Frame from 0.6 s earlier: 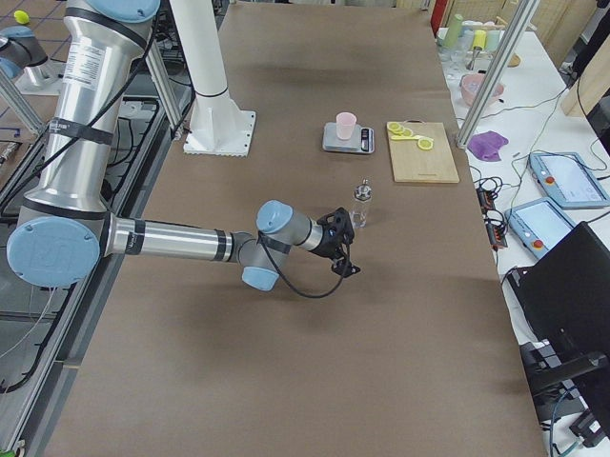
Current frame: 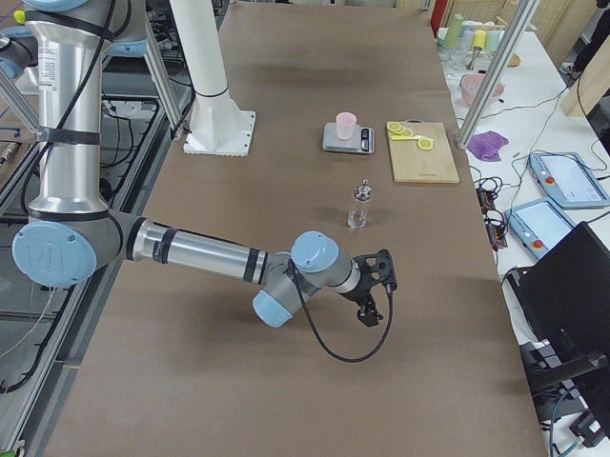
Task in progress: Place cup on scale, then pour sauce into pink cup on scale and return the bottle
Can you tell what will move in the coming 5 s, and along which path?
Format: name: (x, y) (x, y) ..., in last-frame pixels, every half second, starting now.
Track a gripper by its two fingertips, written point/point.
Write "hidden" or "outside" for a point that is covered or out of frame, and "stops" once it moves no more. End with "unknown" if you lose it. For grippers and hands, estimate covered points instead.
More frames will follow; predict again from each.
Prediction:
robot's right gripper: (374, 285)/(380, 318) (370, 288)/(375, 320) (352, 280)/(357, 312) (339, 284)/(341, 316) (343, 281)/(346, 312) (344, 284)/(349, 316) (344, 287)/(350, 318) (345, 283)/(351, 314) stops

